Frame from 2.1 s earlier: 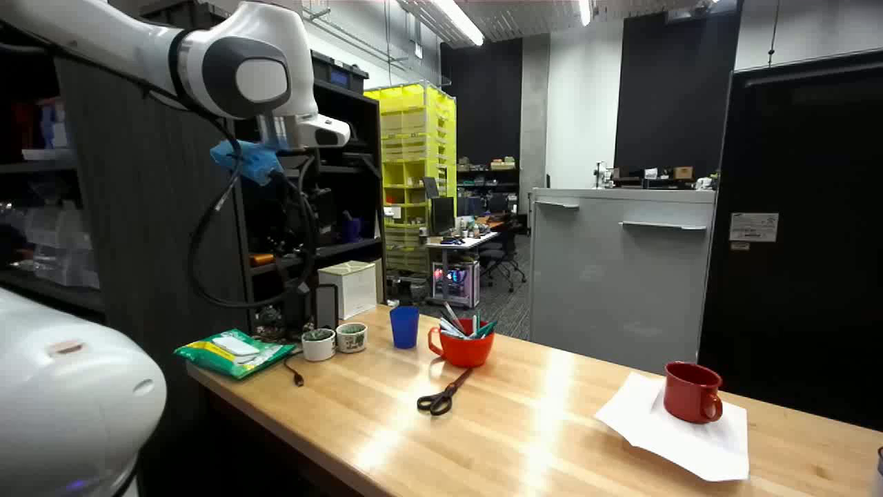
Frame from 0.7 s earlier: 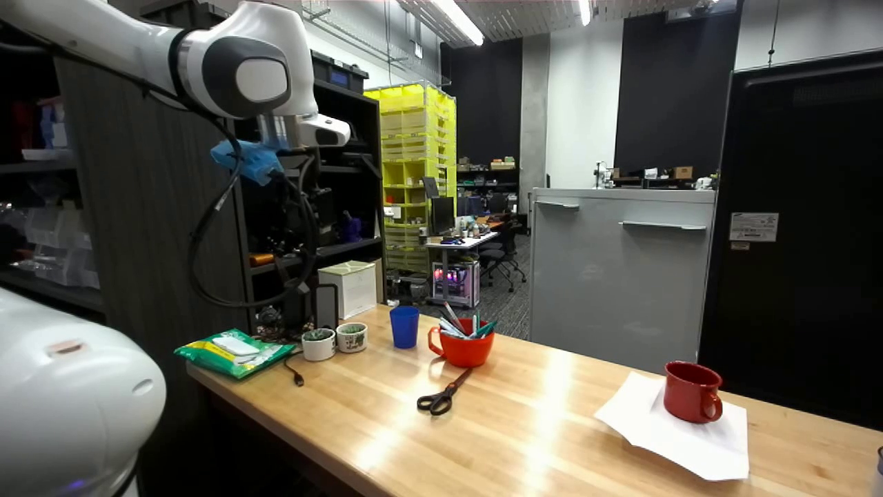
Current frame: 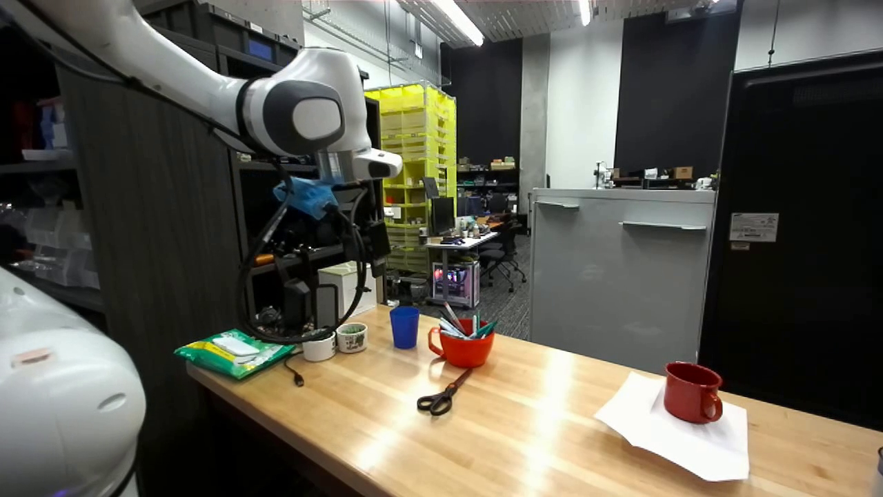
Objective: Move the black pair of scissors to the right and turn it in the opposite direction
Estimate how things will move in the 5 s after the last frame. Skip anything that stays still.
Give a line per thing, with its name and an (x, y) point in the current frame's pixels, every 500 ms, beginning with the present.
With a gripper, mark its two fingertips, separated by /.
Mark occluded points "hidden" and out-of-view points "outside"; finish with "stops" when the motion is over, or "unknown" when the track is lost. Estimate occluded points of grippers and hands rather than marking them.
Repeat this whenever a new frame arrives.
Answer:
gripper: (378, 276)/(353, 261) (394, 286)/(369, 270) (411, 320)/(384, 305) (448, 365)/(415, 355) (470, 384)/(436, 375) (470, 382)/(438, 370) (471, 388)/(440, 376) (473, 399)/(441, 387) (464, 396)/(442, 387) (452, 391)/(445, 388) (475, 391)/(467, 387)

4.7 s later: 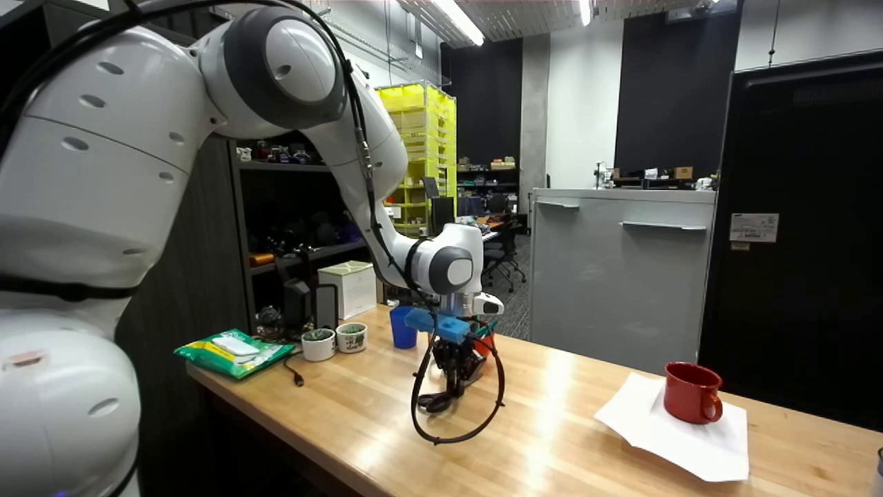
black-handled scissors: (446, 393) (468, 383) (488, 379) (503, 415) (528, 452) (537, 466) (527, 451) stops
gripper: (458, 393)/(451, 390) (487, 378)/(479, 375) (509, 376)/(499, 372) (517, 411)/(506, 406) (544, 449)/(530, 443) (555, 468)/(541, 462) (540, 447)/(528, 442) (546, 443)/(519, 432) (541, 411)/(493, 391) (495, 414)/(450, 390) (484, 438)/(440, 414)

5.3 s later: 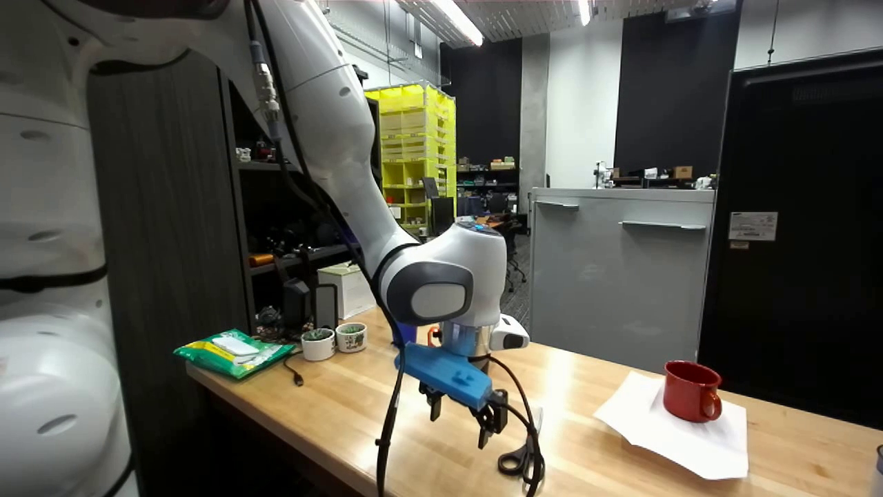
black-handled scissors: (526, 450) (526, 450) (526, 450) (526, 450) (527, 450) (531, 450) (534, 450) (536, 450) (540, 450) stops
gripper: (480, 445)/(436, 420) (479, 454)/(435, 429) (482, 461)/(438, 435) (488, 469)/(445, 440) (498, 472)/(455, 442) (509, 470)/(466, 440) (517, 470)/(473, 440) (518, 474)/(474, 443) (524, 474)/(479, 443) (532, 469)/(487, 439) (536, 467)/(491, 437)

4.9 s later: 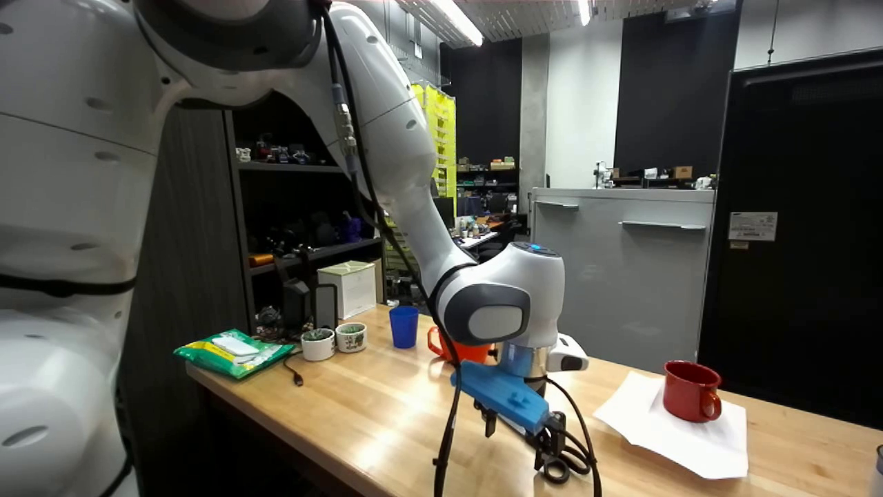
gripper: (536, 466)/(491, 437) (523, 469)/(480, 436) (523, 474)/(481, 440) (527, 480)/(484, 443) (536, 484)/(492, 446) (546, 477)/(502, 440) outside/(536, 470) outside/(563, 494) outside/(561, 493) outside outside

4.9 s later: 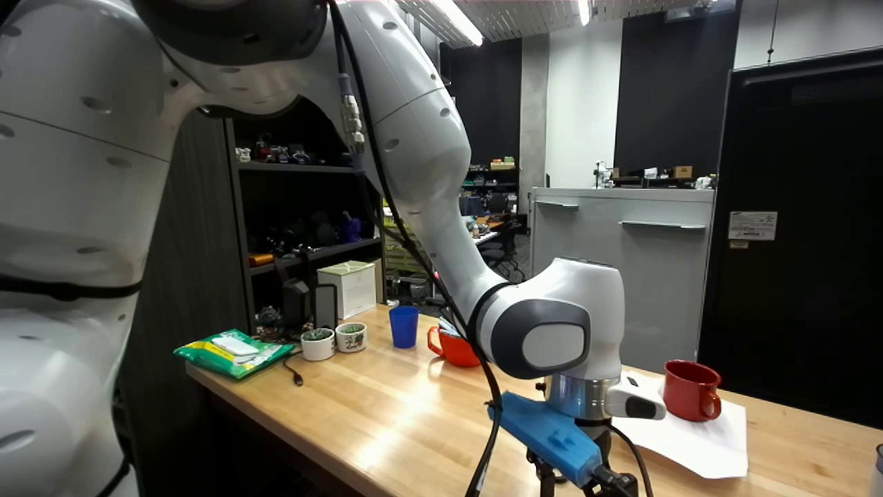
gripper: outside outside outside/(548, 489) outside/(547, 484) outside/(551, 485) outside/(560, 484) outside/(568, 479) outside/(572, 472) (624, 495)/(574, 462) (624, 488)/(575, 458) (624, 481)/(575, 454)

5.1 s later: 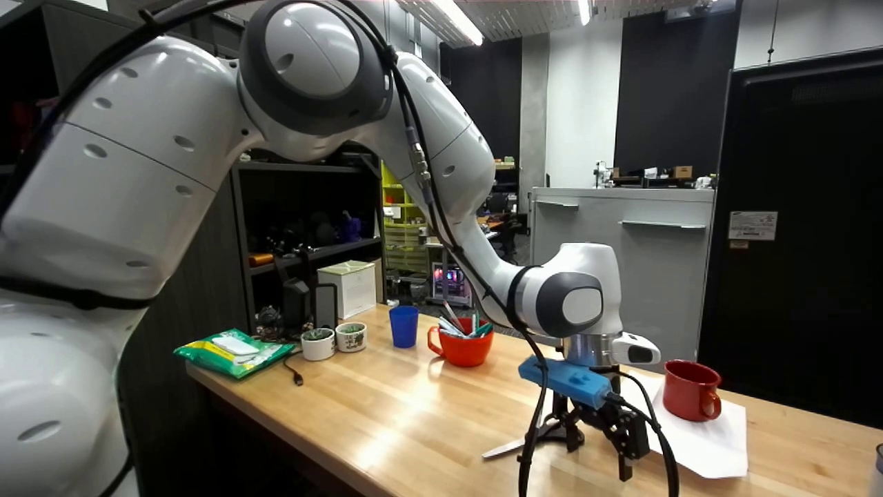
gripper: (624, 480)/(575, 453) (622, 474)/(574, 449) (622, 470)/(574, 447) (621, 467)/(573, 445) (619, 463)/(572, 442) (615, 458)/(569, 438) (614, 456)/(568, 436) (612, 455)/(567, 435) (612, 454)/(566, 434) (612, 452)/(567, 433) (620, 452)/(575, 431)

